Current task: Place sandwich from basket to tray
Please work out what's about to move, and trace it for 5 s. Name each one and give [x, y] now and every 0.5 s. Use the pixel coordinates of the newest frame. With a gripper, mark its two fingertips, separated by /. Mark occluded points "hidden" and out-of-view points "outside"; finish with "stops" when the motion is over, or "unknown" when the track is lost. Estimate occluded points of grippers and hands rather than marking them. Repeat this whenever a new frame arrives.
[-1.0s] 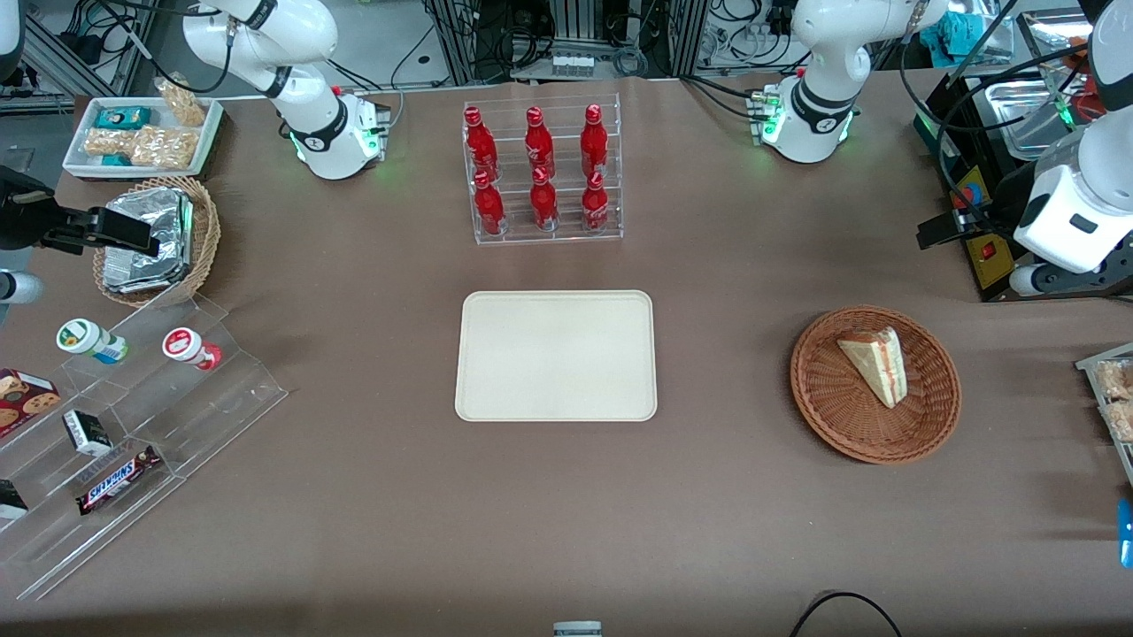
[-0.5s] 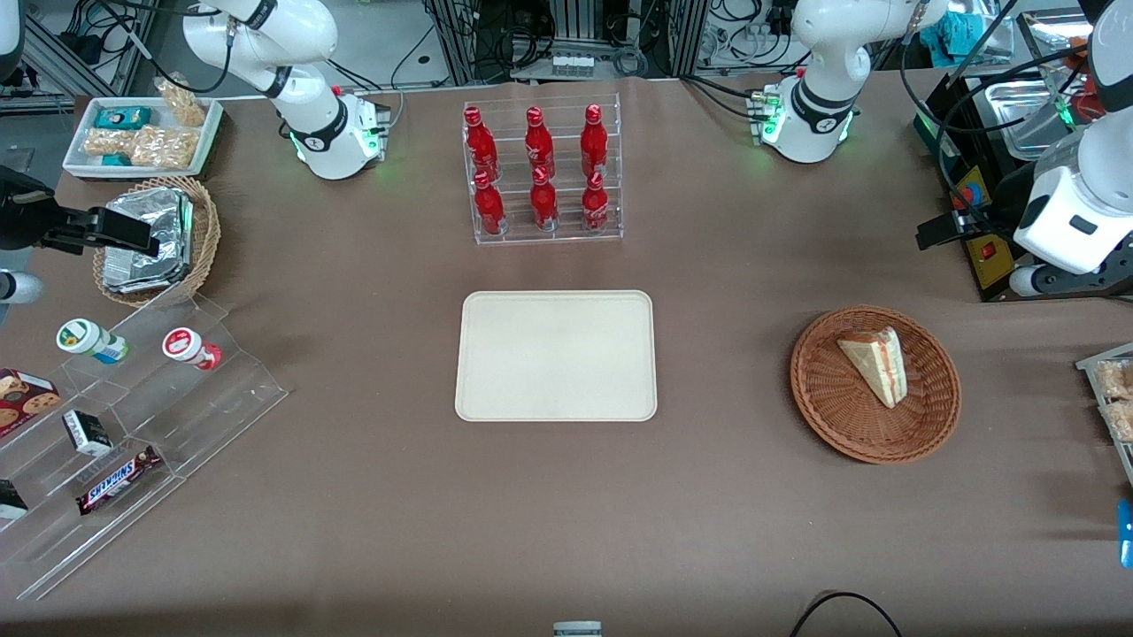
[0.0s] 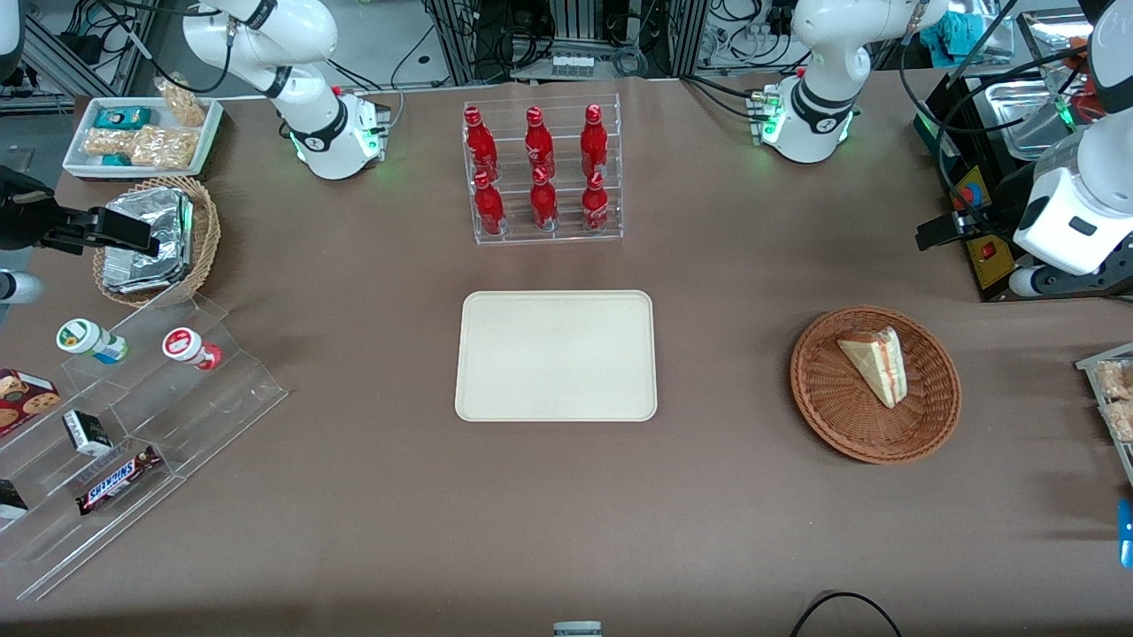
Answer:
triangular sandwich: [876, 364] [876, 364] [876, 364] [876, 365] [876, 367] [876, 369] [880, 362] [832, 341] hidden hidden hidden
gripper: [921, 243]/[987, 228] [920, 247]/[985, 230] [902, 308]/[958, 287] [871, 352]/[916, 332] [869, 366]/[910, 345] [854, 372]/[887, 354] [869, 363]/[881, 357] [829, 337]/[839, 334] [706, 321]/[718, 319] [599, 326]/[612, 324] [558, 329]/[576, 325]

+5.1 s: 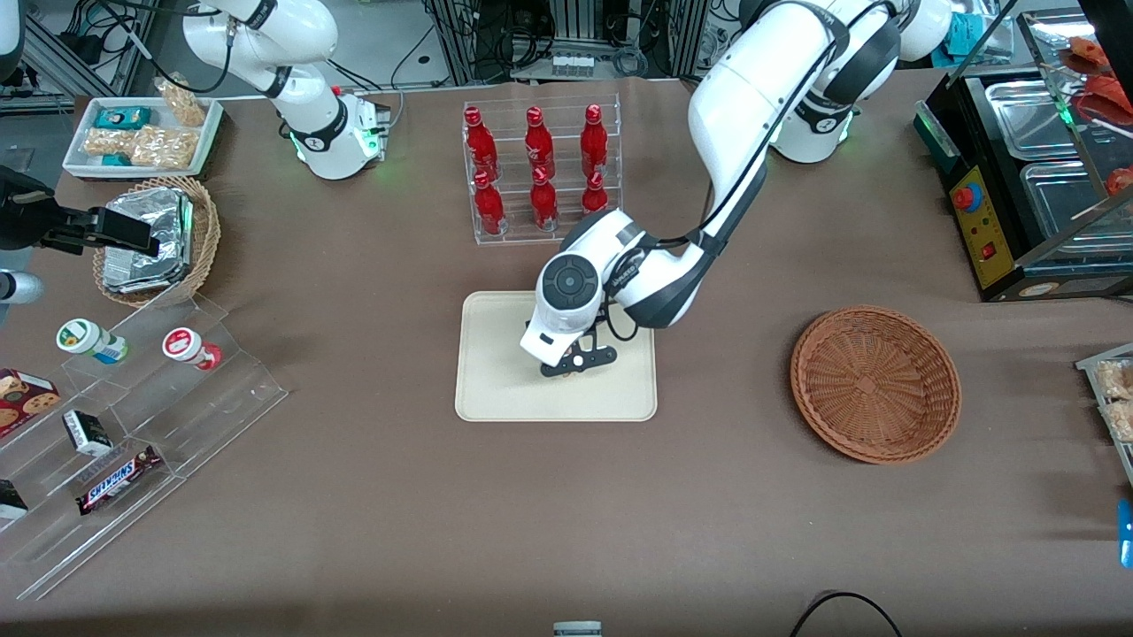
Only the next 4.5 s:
gripper: [556, 333]/[575, 329] [552, 345]/[573, 339] [543, 348]/[584, 337] [541, 357]/[586, 345] [602, 352]/[653, 333] [728, 317]/[786, 297] [902, 276]/[967, 265] [932, 257]/[1002, 244] [924, 241]/[994, 225] [913, 255]/[981, 240]

